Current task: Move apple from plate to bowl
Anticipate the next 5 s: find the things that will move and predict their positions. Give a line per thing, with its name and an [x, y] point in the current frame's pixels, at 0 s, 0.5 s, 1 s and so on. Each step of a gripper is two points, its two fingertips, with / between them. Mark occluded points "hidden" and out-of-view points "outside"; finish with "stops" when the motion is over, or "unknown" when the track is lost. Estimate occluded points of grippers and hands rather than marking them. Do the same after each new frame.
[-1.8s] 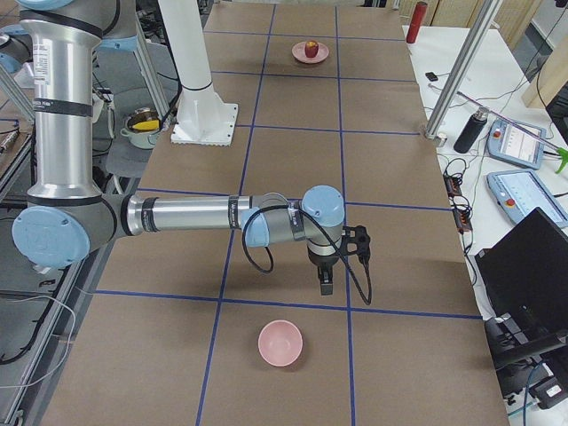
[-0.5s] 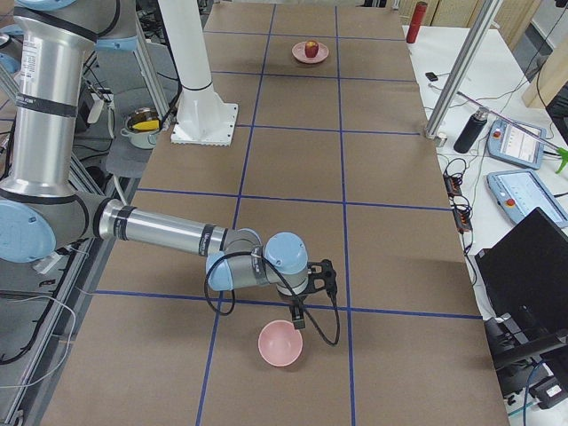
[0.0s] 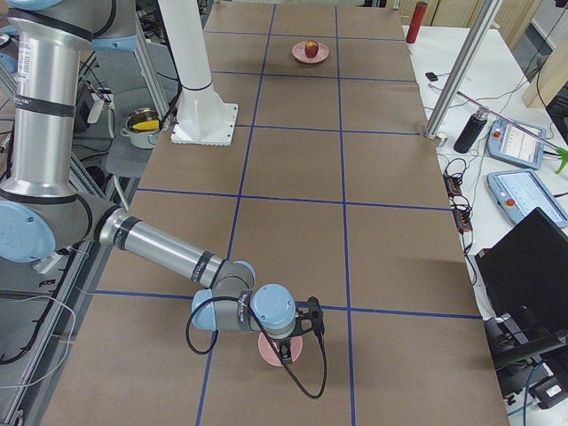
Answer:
pink bowl: [280, 343] [280, 343] hidden hidden hidden hidden hidden hidden [329, 127] [321, 121] [317, 118]
robot's right gripper: [280, 324]/[286, 357] [277, 342]/[281, 375] [276, 348]/[278, 375] [281, 351]/[281, 368] [283, 360]/[283, 361] [313, 321]/[313, 322] [339, 239]/[339, 240] [342, 163]/[342, 164] [319, 133]/[319, 133] [314, 123]/[313, 123] [312, 125]/[312, 126]

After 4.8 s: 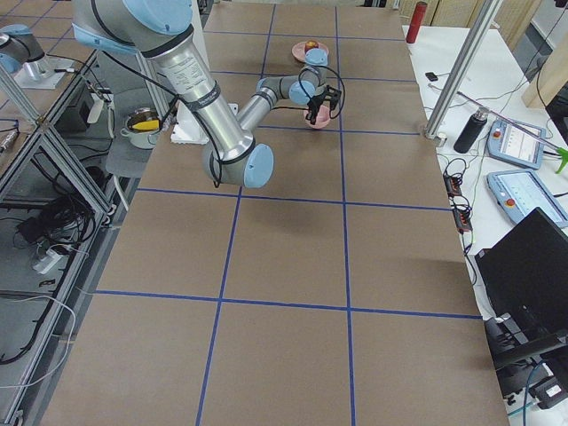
robot's left gripper: outside outside outside outside outside [325, 5]/[322, 11] [321, 21]/[319, 28] [315, 36]/[312, 44] [310, 44]/[307, 52] [313, 49]/[310, 58] [314, 51]/[311, 58]
robot's right gripper: [312, 124]/[312, 124] [312, 126]/[312, 127] [323, 114]/[318, 126] [351, 117]/[346, 135] [370, 160]/[372, 181] [359, 228]/[369, 254] [337, 264]/[348, 293] [333, 268]/[344, 297] stops

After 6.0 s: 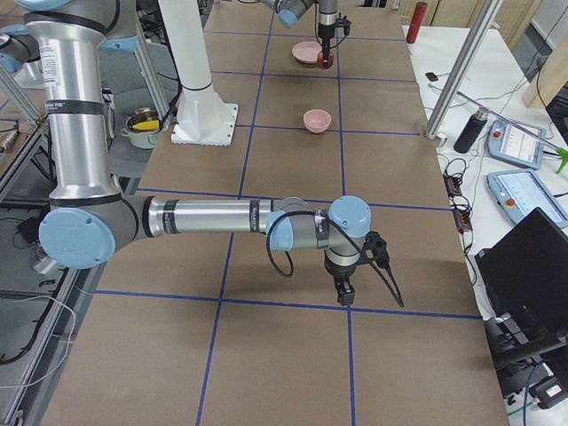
red apple: [325, 60] [322, 93] [319, 106] [316, 117] stops
robot's left gripper: [325, 59]/[325, 67] [322, 90]/[324, 100] [316, 110]/[318, 120] [316, 115]/[318, 126] [316, 114]/[318, 126] [319, 103]/[320, 114] [327, 65]/[324, 76] [334, 23]/[329, 33] outside/[319, 4] outside outside

